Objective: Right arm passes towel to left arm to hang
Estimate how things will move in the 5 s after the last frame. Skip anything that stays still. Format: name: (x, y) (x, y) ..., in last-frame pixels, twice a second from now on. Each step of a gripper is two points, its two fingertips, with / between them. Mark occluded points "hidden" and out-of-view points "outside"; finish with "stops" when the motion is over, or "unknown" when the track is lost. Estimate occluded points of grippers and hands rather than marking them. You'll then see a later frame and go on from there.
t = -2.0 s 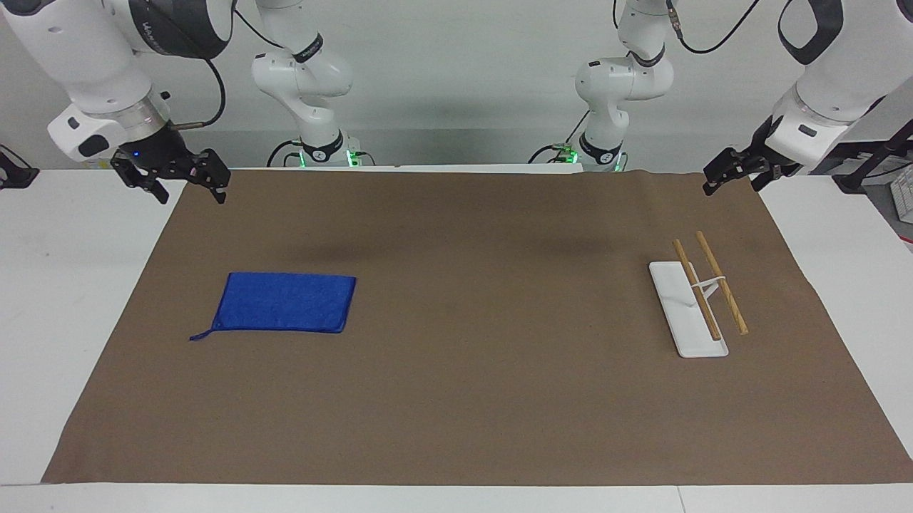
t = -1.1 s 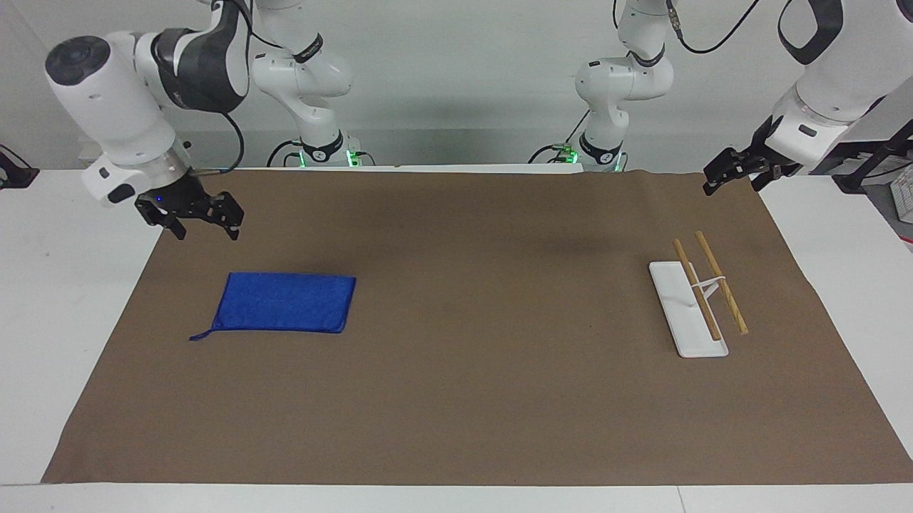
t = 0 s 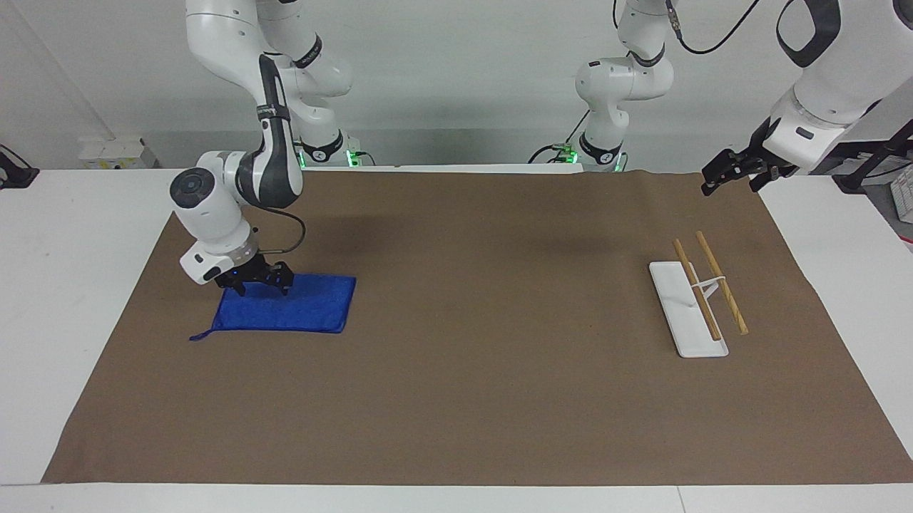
blue towel: (284, 302) (284, 302) (284, 302) (282, 304) (292, 299) (355, 270) (468, 233) (540, 212) (572, 202) stops
robot's left gripper: (707, 192)/(751, 188) (706, 192)/(750, 187) (706, 192)/(750, 187) (706, 191)/(750, 187) (703, 191)/(748, 186) (698, 204)/(732, 189) (672, 224)/(673, 197) (624, 220)/(617, 192) (610, 220)/(604, 195) (605, 218)/(602, 202) (602, 211)/(602, 210)
robot's right gripper: (248, 297)/(287, 296) (259, 304)/(298, 301) (261, 304)/(296, 301) (271, 305)/(285, 304) (274, 297)/(276, 297) (347, 257)/(349, 258) (464, 218)/(465, 219) (540, 197)/(541, 198) (559, 188)/(560, 189) stops

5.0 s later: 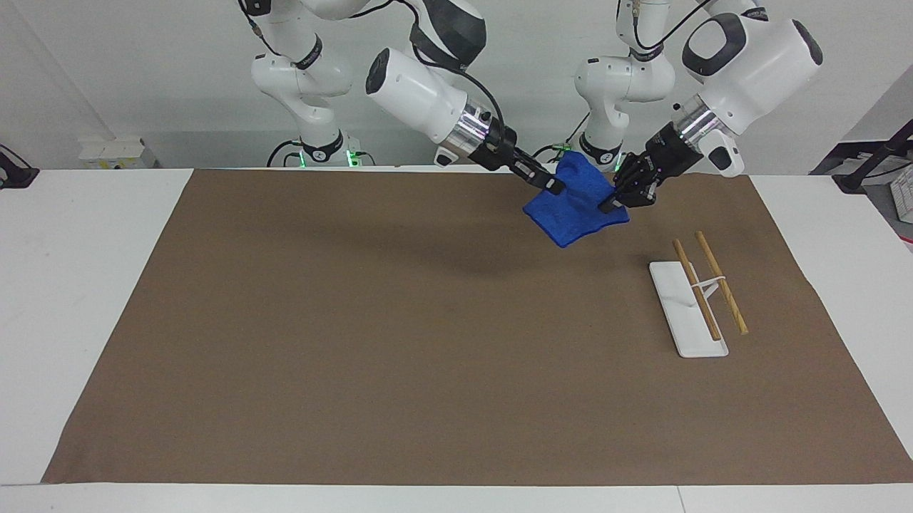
blue towel: (575, 201) (576, 202) (627, 247) (598, 233) (624, 258) (649, 273) (681, 278) (706, 279) (724, 282) (732, 284) (732, 286)
robot's left gripper: (602, 211)/(602, 210) (603, 211)/(603, 210) (614, 215)/(614, 215) (625, 222)/(625, 222) (641, 235)/(641, 234) (668, 254)/(667, 254) (706, 262)/(705, 261) (738, 264)/(737, 264) (764, 263)/(764, 263) (788, 264)/(787, 264) (783, 266)/(783, 266)
robot's right gripper: (559, 188)/(560, 189) (557, 186)/(562, 191) (543, 180)/(564, 194) (495, 219)/(529, 221) (346, 250)/(388, 248) (228, 232)/(275, 231) (195, 215)/(245, 217) (198, 215)/(247, 217) (202, 214)/(251, 215) stops

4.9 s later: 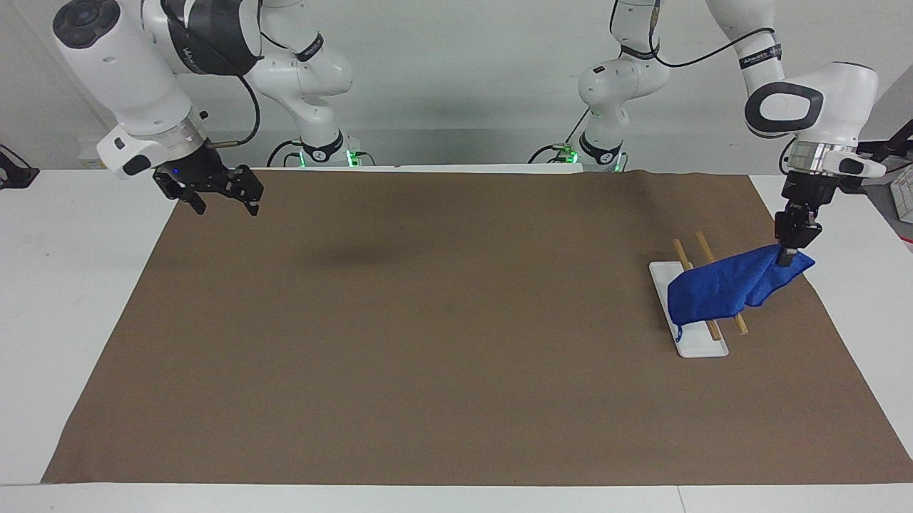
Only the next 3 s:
blue towel: (733, 285) (729, 288) (724, 288) (703, 295) stops
robot's left gripper: (785, 265)/(785, 264) (772, 270)/(772, 270) (778, 268)/(777, 267) (810, 267)/(798, 256) (815, 242)/(821, 228) (762, 198)/(799, 184) (721, 194)/(765, 186)
robot's right gripper: (205, 211)/(254, 212) (205, 211)/(254, 212) (191, 212)/(241, 214) (175, 212)/(225, 212) stops

